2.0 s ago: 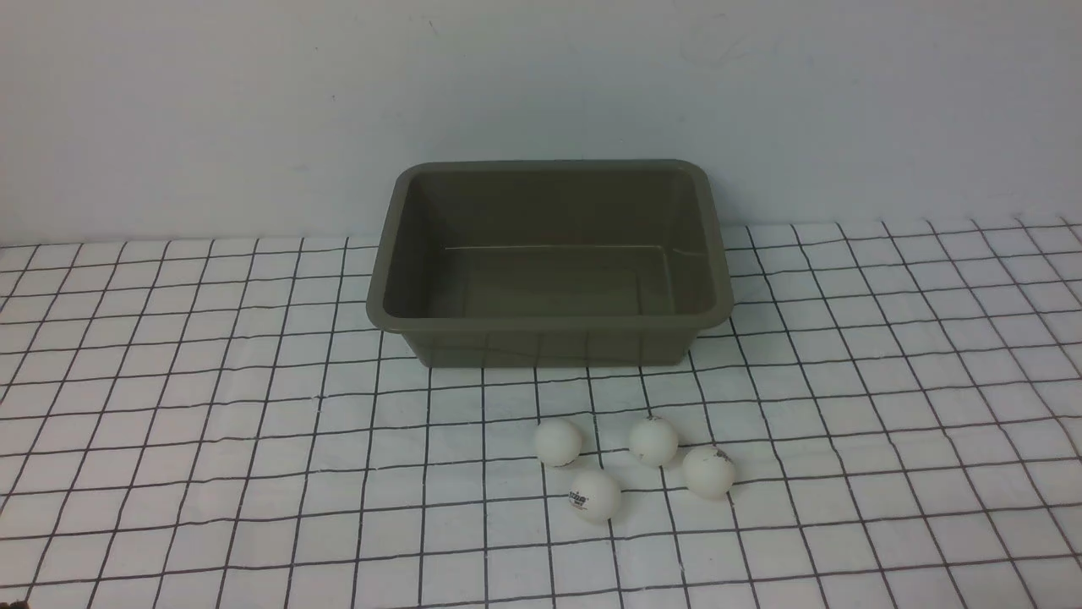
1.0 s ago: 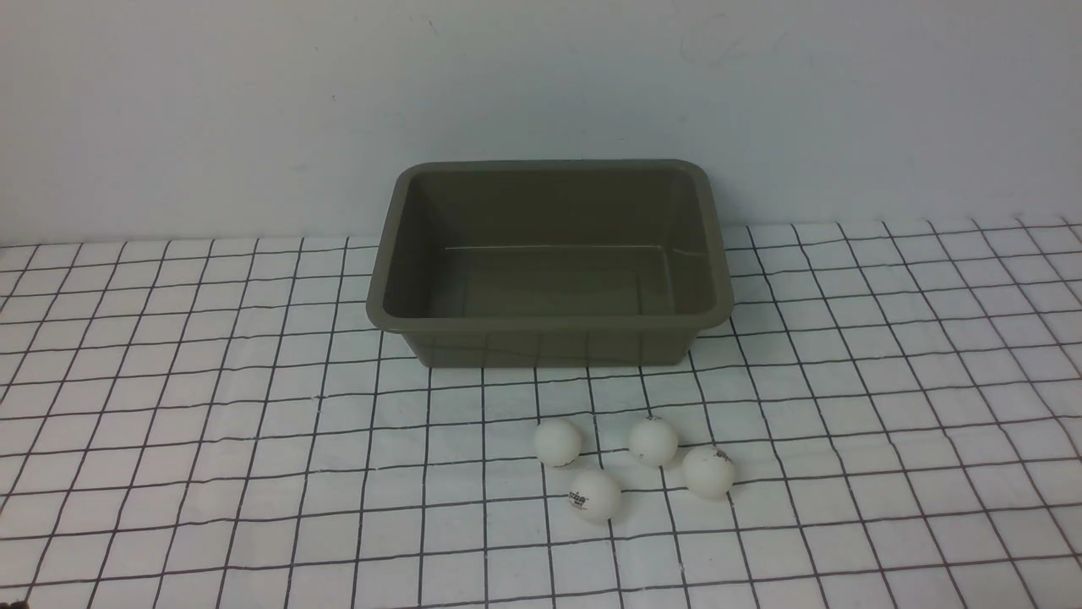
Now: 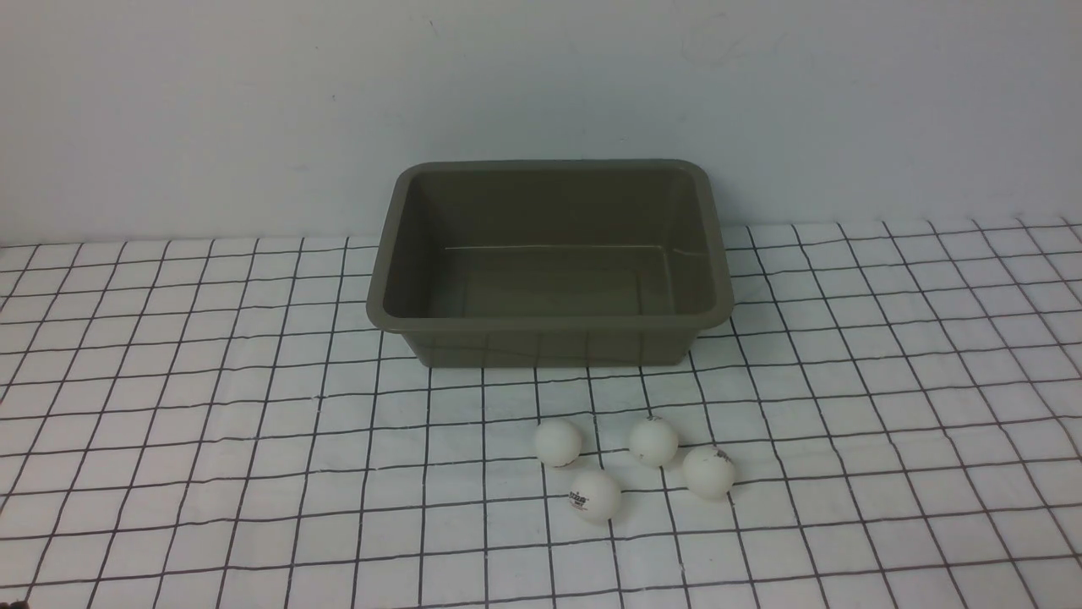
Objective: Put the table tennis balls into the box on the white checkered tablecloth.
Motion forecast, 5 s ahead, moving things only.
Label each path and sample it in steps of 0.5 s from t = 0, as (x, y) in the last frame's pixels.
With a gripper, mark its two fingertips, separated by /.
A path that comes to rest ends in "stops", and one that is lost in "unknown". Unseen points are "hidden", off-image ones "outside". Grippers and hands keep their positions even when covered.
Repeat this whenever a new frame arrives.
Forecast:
white table tennis ball: (708, 472) (708, 472) (708, 472) (708, 472) (708, 472) (708, 472) (709, 472) (717, 470) (727, 421) (664, 287) (618, 260)
robot's right gripper: outside outside (1016, 407)/(1017, 406) (842, 416)/(843, 415) (742, 426)/(766, 408) (699, 451)/(755, 409) (682, 480)/(736, 442) (689, 481)/(726, 455) (708, 445)/(745, 418) (619, 260)/(657, 234) (600, 267)/(647, 238)

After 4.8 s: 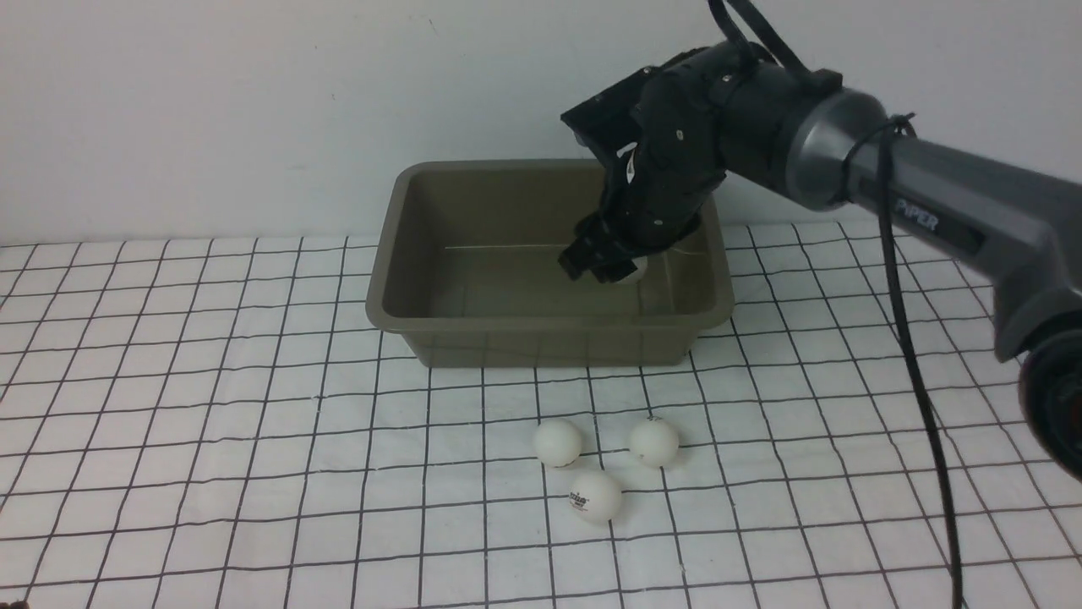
white table tennis ball: (626, 261) (608, 258) (590, 256) (580, 254) (577, 252) (587, 250) (597, 248) (604, 247) hidden hidden hidden
robot's right gripper: (601, 267)/(636, 243) (616, 198)/(675, 165) (673, 273)/(739, 240) (657, 412)/(717, 384) (619, 429)/(675, 401) (624, 441)/(675, 414) (645, 456)/(682, 434) (638, 298)/(679, 271) (575, 248)/(611, 225) (574, 260)/(623, 229) (538, 363)/(590, 329)

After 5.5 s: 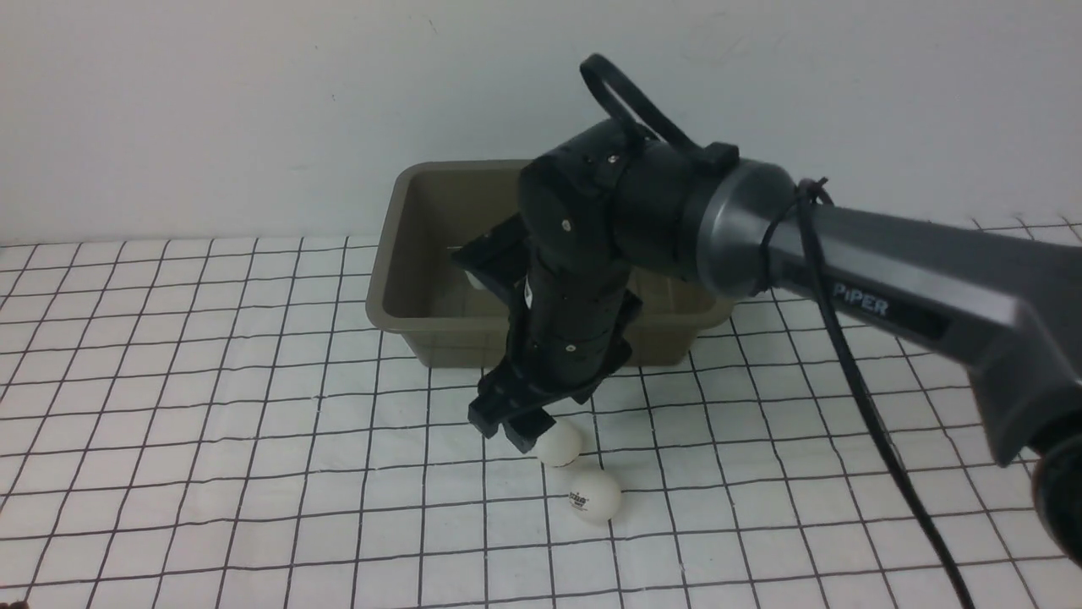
white table tennis ball: (558, 442) (558, 442) (541, 458) (463, 425) hidden (588, 205) (538, 225) (488, 245) (490, 246) (506, 244) (530, 248)
robot's right gripper: (519, 433)/(567, 392) (526, 453)/(570, 411) (534, 462)/(566, 431) (439, 447)/(473, 418) (478, 191)/(515, 161) (558, 205)/(597, 200) (574, 225)/(623, 213) (473, 220)/(531, 199) (586, 457)/(638, 418) (561, 475)/(614, 438) (564, 509)/(615, 472)

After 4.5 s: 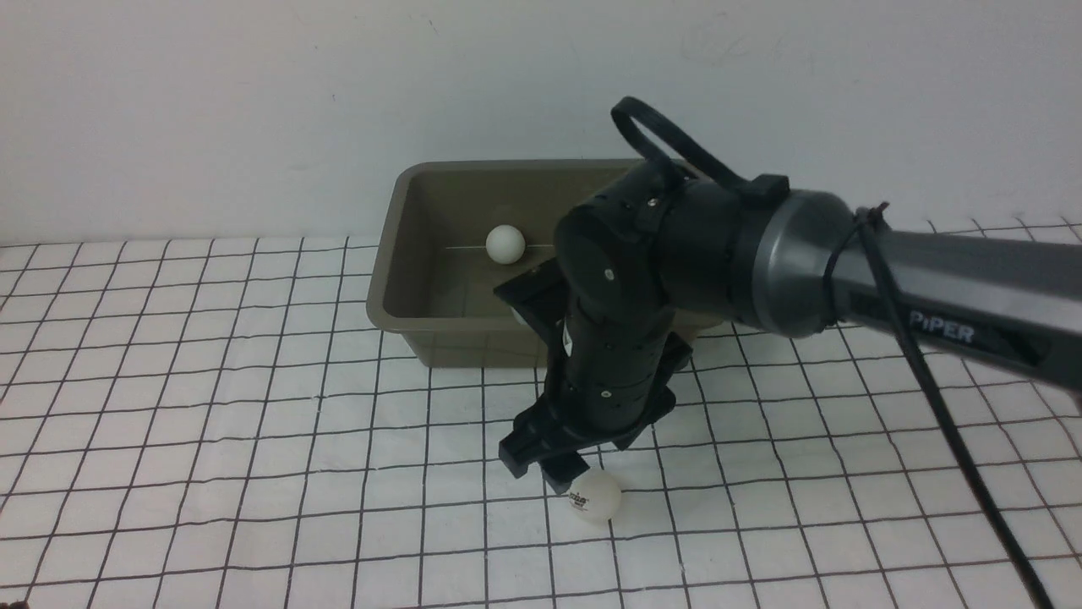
white table tennis ball: (506, 244) (530, 248) hidden hidden (558, 250) stops
white table tennis ball: (595, 496) (595, 496) (575, 430) (584, 304) (646, 249) (612, 293) (600, 290) (588, 288) (576, 286) (580, 290) (579, 295)
robot's right gripper: (561, 475)/(614, 438) (564, 509)/(615, 472) (550, 504)/(589, 474) (533, 286)/(573, 257) (617, 268)/(659, 246) (649, 147)/(676, 133) outside outside outside (1068, 442)/(1068, 442) outside

